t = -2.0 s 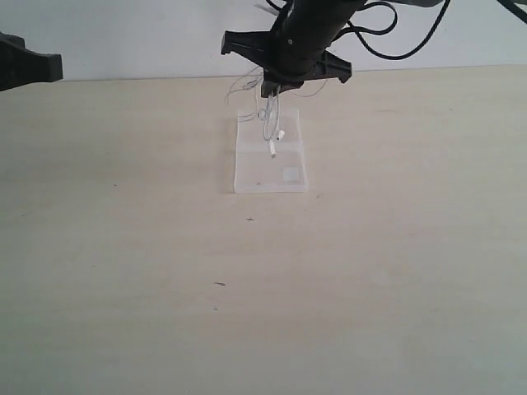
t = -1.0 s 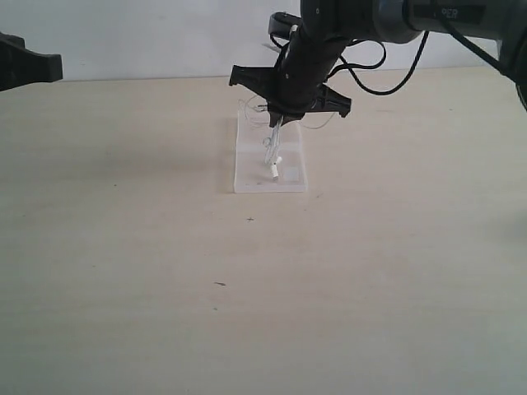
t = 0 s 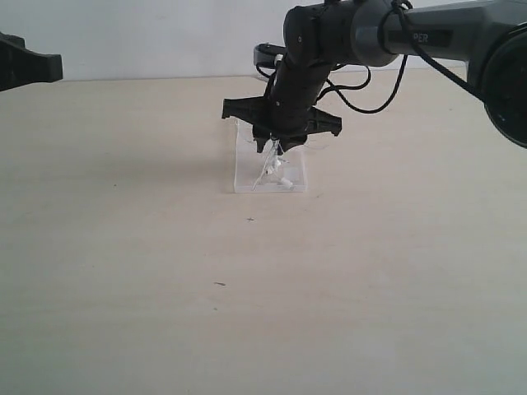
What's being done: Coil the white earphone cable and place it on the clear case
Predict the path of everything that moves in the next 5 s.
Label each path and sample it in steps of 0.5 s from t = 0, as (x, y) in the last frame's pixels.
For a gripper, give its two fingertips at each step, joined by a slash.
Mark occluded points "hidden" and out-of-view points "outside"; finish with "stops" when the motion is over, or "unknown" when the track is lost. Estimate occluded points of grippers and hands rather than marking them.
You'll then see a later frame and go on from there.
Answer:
white earphone cable: (275, 160) (282, 156) (282, 156) (282, 157) (280, 155) (279, 154) (279, 153) (282, 158) (284, 156) stops
left gripper: (62, 69)/(60, 64) (62, 69)/(60, 64) (66, 72)/(64, 67) (69, 73)/(68, 68) (70, 74)/(68, 69) (71, 74)/(69, 69) (72, 75)/(70, 70) (74, 76)/(73, 71) (78, 78)/(76, 73) (80, 79)/(78, 75) outside
right gripper: (259, 152)/(280, 155) (258, 156)/(291, 156) (253, 166)/(286, 161) (260, 175)/(293, 166) (255, 171)/(288, 163) (250, 168)/(282, 160) (248, 168)/(280, 161) (258, 176)/(291, 169) (258, 169)/(292, 162) (265, 118)/(300, 109) (360, 77)/(388, 71)

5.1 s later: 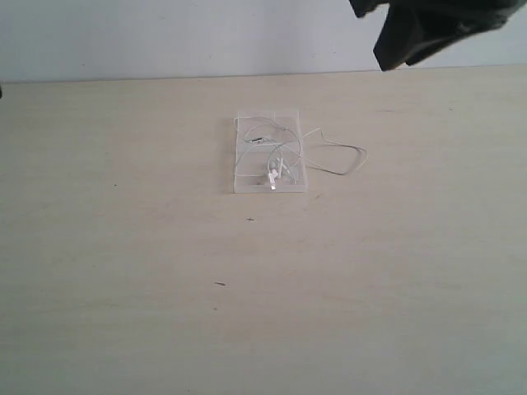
right gripper: (384, 70)/(409, 65) (409, 126)/(435, 120) (408, 125)/(434, 119) (408, 125)/(434, 119) (407, 125)/(434, 119) (407, 125)/(433, 119) (407, 125)/(433, 119) (404, 120)/(431, 114) (398, 102)/(425, 96) outside outside

